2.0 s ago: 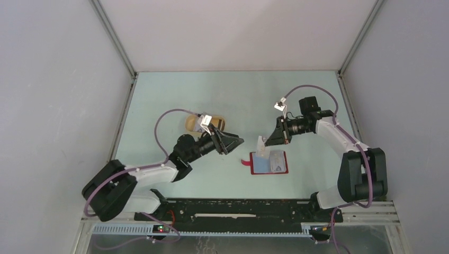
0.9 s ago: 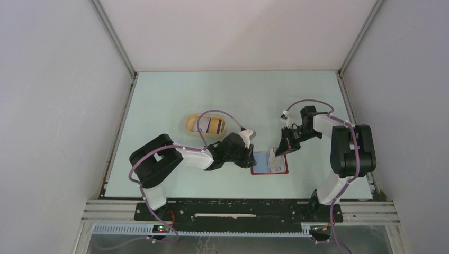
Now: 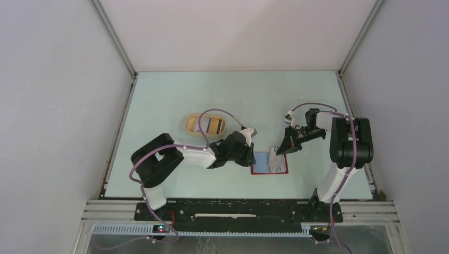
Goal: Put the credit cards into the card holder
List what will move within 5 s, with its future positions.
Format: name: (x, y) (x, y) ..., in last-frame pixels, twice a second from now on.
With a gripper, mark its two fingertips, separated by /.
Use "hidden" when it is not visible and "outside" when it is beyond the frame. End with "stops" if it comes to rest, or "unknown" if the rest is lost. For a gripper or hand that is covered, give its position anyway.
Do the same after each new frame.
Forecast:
robot's right gripper: (277, 153)/(277, 153) (275, 154)/(275, 154) (275, 154)/(275, 154) (272, 158)/(272, 158) (270, 158)/(270, 158) (272, 158)/(272, 158) (271, 159)/(271, 159) (270, 159)/(270, 159) (266, 160)/(268, 161) (268, 157)/(272, 157) (271, 156)/(275, 156)

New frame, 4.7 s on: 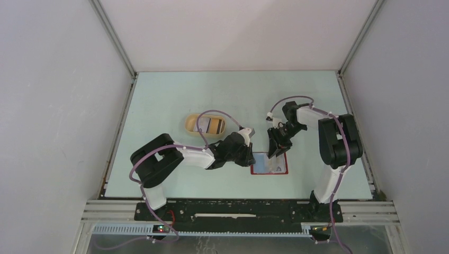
white credit card: (271, 162) (271, 162) (270, 163) (267, 163) (264, 163) (264, 163) (264, 163) stops
robot's left gripper: (253, 161)/(254, 161) (253, 161)/(254, 161) (253, 161)/(254, 161) (253, 161)/(254, 161) (247, 161)/(251, 162) (241, 160)/(243, 160) (245, 166)/(246, 167) (250, 166)/(251, 166) (243, 164)/(246, 165) (225, 146)/(235, 151) (226, 155)/(236, 158)
robot's right gripper: (269, 157)/(273, 157) (272, 156)/(275, 156) (273, 158)/(273, 158) (269, 158)/(269, 158) (266, 156)/(269, 157) (273, 148)/(273, 148) (272, 159)/(272, 159) (265, 161)/(265, 161) (267, 150)/(267, 150) (285, 127)/(290, 123) (289, 146)/(293, 146)

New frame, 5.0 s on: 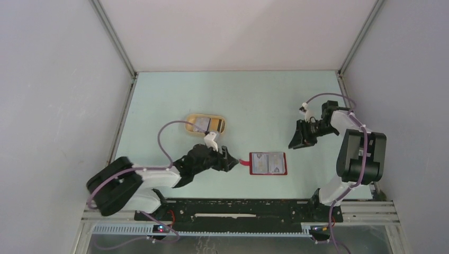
red card holder: (268, 163) (268, 163) (260, 163) (262, 163) (263, 163) (265, 163) (265, 163) (265, 163) (266, 163) (264, 161) (252, 152)
robot's left gripper: (227, 157)/(237, 160) (242, 160)/(247, 161) (236, 156)/(236, 156) (238, 148)/(238, 148) (275, 156)/(275, 156) (274, 160)/(282, 164) (247, 144)/(255, 148) (249, 157)/(258, 160) (258, 161)/(265, 162) (266, 163)/(266, 163) (245, 137)/(245, 137)
robot's right gripper: (289, 147)/(293, 147) (285, 151)/(289, 152) (283, 151)/(287, 152) (276, 150)/(278, 150) (285, 143)/(287, 144) (285, 143)/(286, 144) (268, 149)/(269, 148) (275, 158)/(275, 158) (275, 158)/(275, 158) (276, 159)/(277, 158) (289, 134)/(290, 133)

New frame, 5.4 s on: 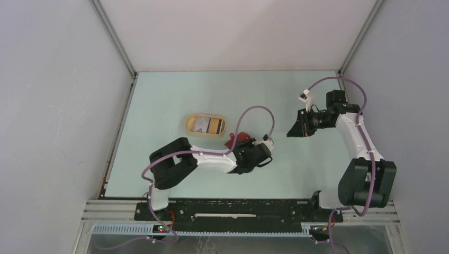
red card holder: (239, 142) (248, 150) (250, 154) stops
robot's left gripper: (238, 143)/(238, 143) (246, 152)/(252, 161) (237, 148)/(247, 156) (224, 151)/(233, 155) (220, 151)/(228, 154) (221, 150)/(230, 153) (221, 150)/(230, 154) stops
robot's right gripper: (287, 135)/(288, 134) (287, 136)/(288, 135) (271, 137)/(274, 125) (246, 127)/(244, 118) (242, 136)/(241, 129) (242, 141)/(242, 136) (242, 140)/(242, 137) stops

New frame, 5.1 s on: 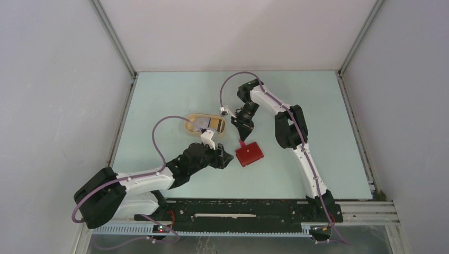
robot's left gripper: (224, 153)/(232, 156) (225, 154)/(233, 157) (225, 153)/(233, 156) (232, 158)/(236, 160) (245, 155)/(247, 155) stops
robot's right gripper: (243, 141)/(243, 140) (243, 141)/(243, 140) (243, 140)/(243, 140) (245, 140)/(245, 140) (248, 144)/(248, 144) (248, 144)/(248, 144) (251, 146)/(251, 146) (251, 148)/(251, 148) (252, 151)/(252, 151) stops

